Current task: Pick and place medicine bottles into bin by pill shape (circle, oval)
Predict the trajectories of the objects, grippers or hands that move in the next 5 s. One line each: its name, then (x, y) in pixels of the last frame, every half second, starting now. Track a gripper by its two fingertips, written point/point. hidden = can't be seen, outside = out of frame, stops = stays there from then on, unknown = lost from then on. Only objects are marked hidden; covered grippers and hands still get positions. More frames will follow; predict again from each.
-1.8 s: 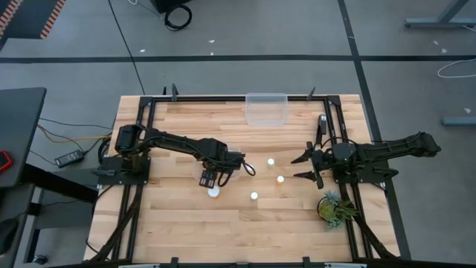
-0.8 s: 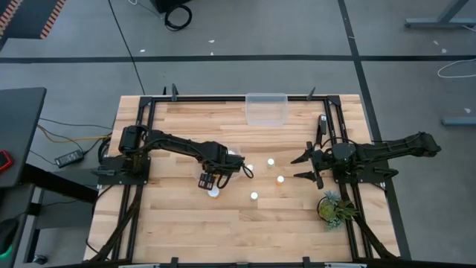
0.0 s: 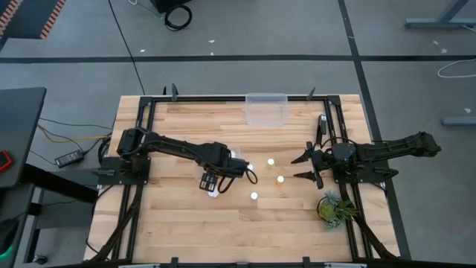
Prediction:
robot's left gripper: (215, 163)/(212, 174) (216, 179)/(213, 190) (216, 180)/(212, 196) (218, 186)/(214, 202) (218, 187)/(213, 202) (217, 186)/(212, 201) (216, 188)/(213, 198) (218, 187)/(214, 198) (225, 174)/(222, 185) (228, 156)/(225, 168) (232, 154)/(230, 166)

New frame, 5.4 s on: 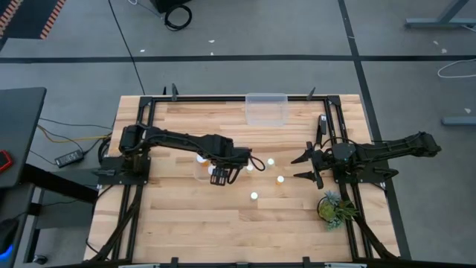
robot's left gripper: (225, 159)/(223, 170) (232, 159)/(230, 170) (231, 163)/(229, 174) (230, 164)/(228, 177) (231, 157)/(228, 171) (214, 158)/(212, 171) (202, 155)/(203, 166) (193, 158)/(194, 168) (189, 163)/(191, 172) (185, 160)/(187, 168) (185, 159)/(187, 168)

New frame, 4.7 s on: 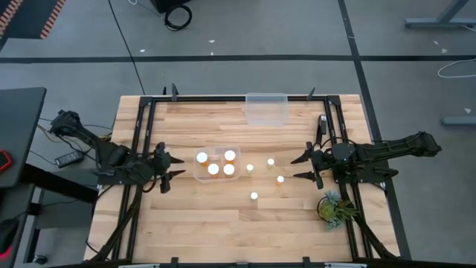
robot's left gripper: (184, 162)/(186, 170) (187, 159)/(189, 168) (187, 156)/(188, 161) (184, 159)/(184, 160) (184, 168)/(184, 168) (185, 171)/(185, 172) (186, 166)/(186, 169) stops

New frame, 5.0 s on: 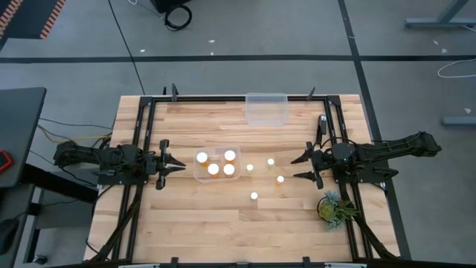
robot's right gripper: (293, 175)/(290, 164) (293, 175)/(290, 164) (293, 176)/(290, 164) (292, 174)/(290, 162) (297, 163)/(294, 149) (288, 153)/(289, 142) (274, 159)/(276, 148) (270, 159)/(275, 148) (267, 165)/(271, 154) (266, 167)/(270, 155) (268, 170)/(272, 159)

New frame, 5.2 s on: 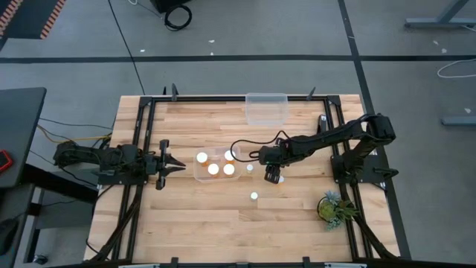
robot's right gripper: (268, 169)/(272, 160) (269, 165)/(271, 160) (265, 152)/(267, 147) (259, 130)/(262, 125) (261, 115)/(265, 111) (265, 112)/(269, 109) (271, 111)/(276, 109) (273, 112)/(277, 109) (272, 113)/(277, 110) (270, 113)/(278, 108) (271, 109)/(278, 105)

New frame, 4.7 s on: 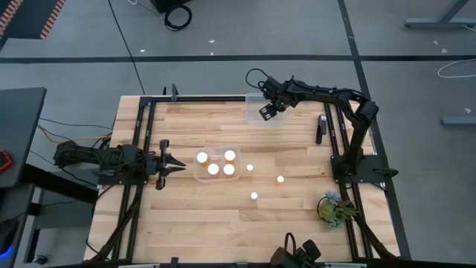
robot's right gripper: (271, 112)/(278, 108) (269, 109)/(276, 104) (255, 137)/(260, 130) (249, 166)/(252, 157) (251, 173)/(254, 164) (254, 178)/(256, 169) (248, 173)/(251, 165) (248, 171)/(250, 165) (248, 162)/(250, 156) (250, 133)/(252, 127) (258, 115)/(261, 110)

